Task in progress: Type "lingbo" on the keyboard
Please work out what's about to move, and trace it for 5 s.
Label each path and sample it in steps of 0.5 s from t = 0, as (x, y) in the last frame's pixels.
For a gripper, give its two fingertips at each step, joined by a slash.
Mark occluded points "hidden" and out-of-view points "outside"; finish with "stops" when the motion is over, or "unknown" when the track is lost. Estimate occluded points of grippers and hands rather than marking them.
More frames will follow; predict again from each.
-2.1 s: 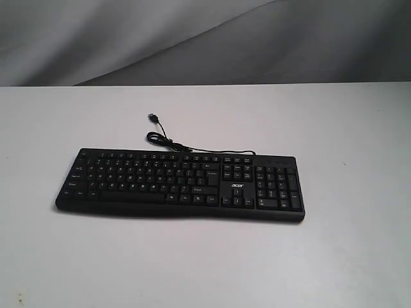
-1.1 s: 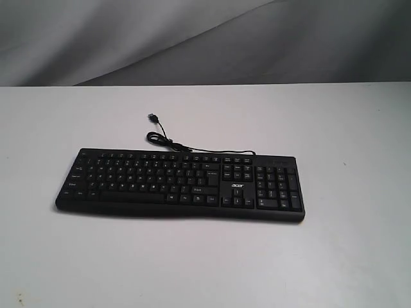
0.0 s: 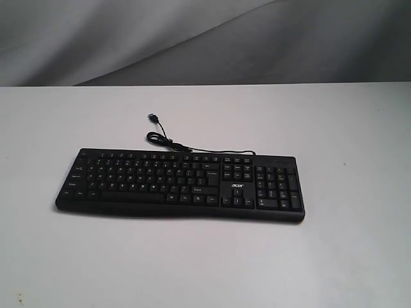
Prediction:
robot's right gripper: outside (374, 121)/(374, 121) (227, 137)/(227, 137) (172, 145)/(172, 145) (150, 174)/(150, 174) (169, 173)/(169, 173) (167, 174)/(167, 174) (167, 176)/(167, 176) (168, 179)/(168, 179) (166, 175)/(166, 175) (158, 167)/(158, 167)

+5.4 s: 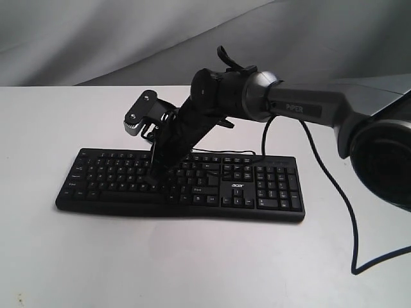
robot's right gripper: (157, 164)/(157, 164) (157, 170)/(157, 170) (155, 168)/(155, 168) (139, 178)/(139, 178) (142, 187)/(142, 187) (133, 172)/(133, 172) (126, 173)/(126, 173) (127, 177)/(127, 177) (129, 173)/(129, 173) (130, 183)/(130, 183) (129, 181)/(129, 181)

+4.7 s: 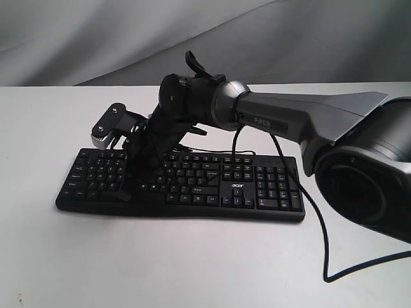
robot's right gripper: (130, 181)/(130, 181) (130, 184)/(130, 184) (135, 175)/(135, 175) (165, 170)/(165, 170) (165, 169)/(165, 169) (167, 172)/(167, 172) (163, 149)/(163, 149) (179, 51)/(179, 51) outside outside outside

